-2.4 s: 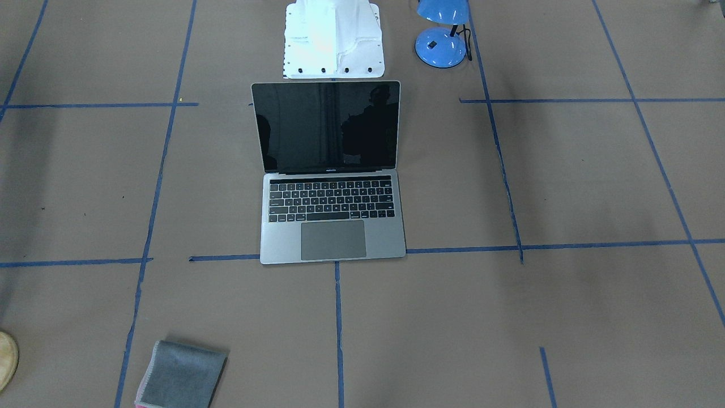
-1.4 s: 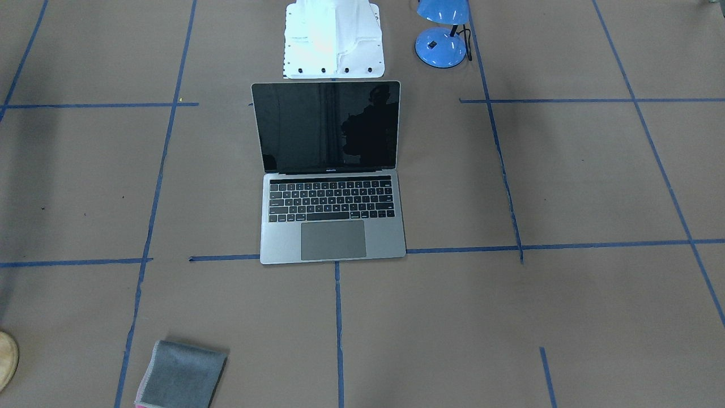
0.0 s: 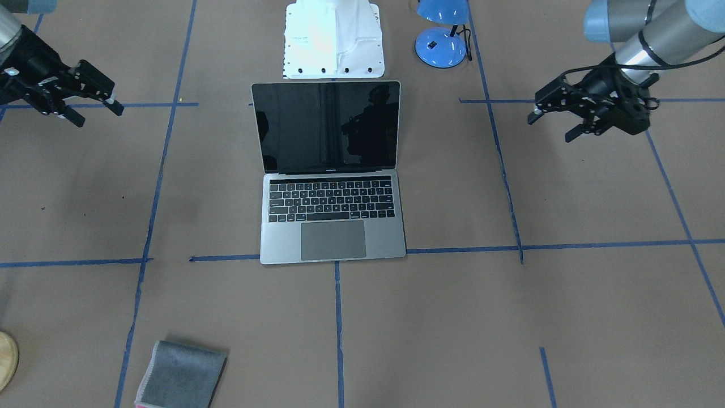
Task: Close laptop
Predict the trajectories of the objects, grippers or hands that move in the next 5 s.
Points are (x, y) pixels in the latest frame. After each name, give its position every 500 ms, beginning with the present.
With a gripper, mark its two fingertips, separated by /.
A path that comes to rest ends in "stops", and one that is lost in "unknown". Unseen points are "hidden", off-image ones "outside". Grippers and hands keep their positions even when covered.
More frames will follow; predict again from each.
silver laptop: (330, 173) (330, 173) (330, 173) (330, 173) (330, 173) (330, 173) (330, 174) (330, 176) (331, 188) (332, 199) (332, 207)
robot's left gripper: (558, 139)/(522, 122) (467, 117)/(436, 97) (425, 101)/(405, 85) (409, 93)/(408, 92) (401, 98)/(401, 98) (393, 93)/(393, 93) (382, 88)/(381, 88) (385, 95)/(385, 95) (392, 111)/(391, 110) (393, 138)/(393, 138) (394, 170)/(394, 170)
robot's right gripper: (131, 119)/(99, 130) (178, 99)/(151, 115) (219, 96)/(201, 108) (238, 96)/(238, 96) (261, 93)/(261, 93) (266, 95)/(266, 95) (266, 94)/(266, 94) (265, 97)/(265, 97) (265, 109)/(265, 109) (257, 129)/(257, 129) (267, 165)/(267, 165)

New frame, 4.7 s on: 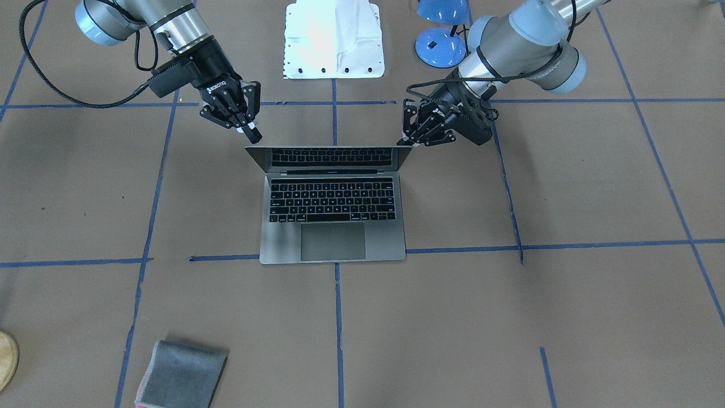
robot's left gripper: (395, 152)/(394, 152) (394, 181)/(394, 181) (399, 210)/(398, 210) (408, 216)/(407, 215) (482, 216)/(447, 214) (632, 193)/(581, 185) outside/(708, 141) outside stops
robot's right gripper: (259, 143)/(259, 143) (273, 184)/(273, 184) (276, 217)/(276, 217) (277, 223)/(268, 223) (227, 231)/(192, 229) (93, 207)/(45, 211) outside outside stops

